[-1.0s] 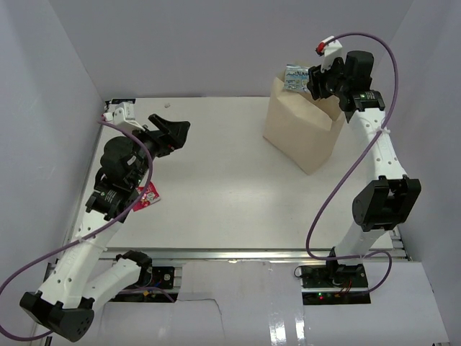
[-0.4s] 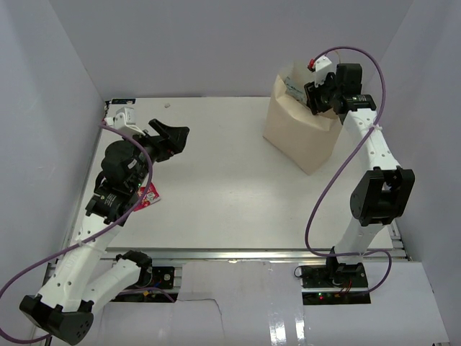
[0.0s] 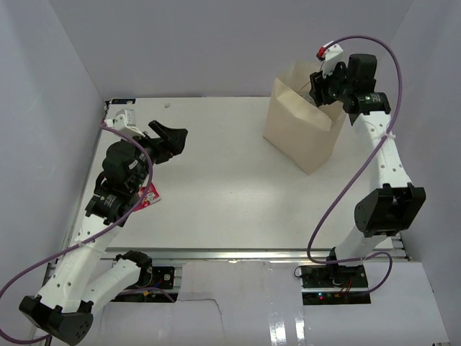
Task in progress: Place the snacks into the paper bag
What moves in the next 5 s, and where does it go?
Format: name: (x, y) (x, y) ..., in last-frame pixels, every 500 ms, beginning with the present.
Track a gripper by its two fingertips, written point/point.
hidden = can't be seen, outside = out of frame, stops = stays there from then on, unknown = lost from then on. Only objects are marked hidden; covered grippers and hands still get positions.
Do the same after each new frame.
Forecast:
red snack packet: (144, 197) (144, 197) (144, 197) (144, 197) (161, 190) (210, 179) (241, 171) (246, 169) (249, 159) (260, 111) (340, 50)
robot's left gripper: (165, 137)/(185, 129) (152, 171)/(172, 157) (133, 193)/(152, 180) (133, 202)/(149, 190) (152, 192)/(154, 191) (210, 177)/(211, 175) (245, 167)/(246, 166) (248, 169)/(249, 168) (244, 171)/(251, 166) (216, 147)/(223, 146) (205, 152)/(216, 151)
robot's right gripper: (311, 93)/(323, 86) (287, 125)/(300, 98) (277, 169)/(287, 149) (277, 170)/(287, 150) (278, 170)/(288, 150) (258, 175)/(267, 164) (245, 167)/(254, 166) (248, 164)/(250, 164) (252, 153)/(253, 153) (265, 110)/(265, 110) (352, 42)/(353, 41)

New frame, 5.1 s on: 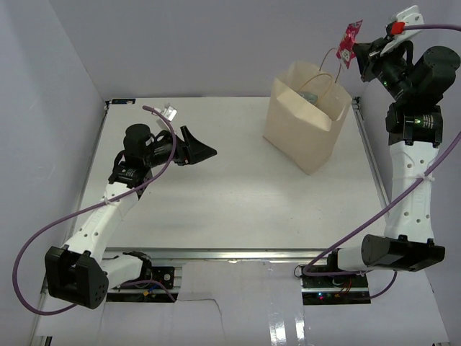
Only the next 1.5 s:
red snack packet: (349, 44) (336, 103) hidden hidden
robot's left gripper: (205, 152)/(216, 151) (204, 155)/(215, 154) (186, 137)/(204, 138) (179, 127)/(198, 128)
robot's right gripper: (354, 45)/(354, 45) (341, 102)/(342, 102) (341, 94)/(368, 87) (343, 151)/(372, 149)

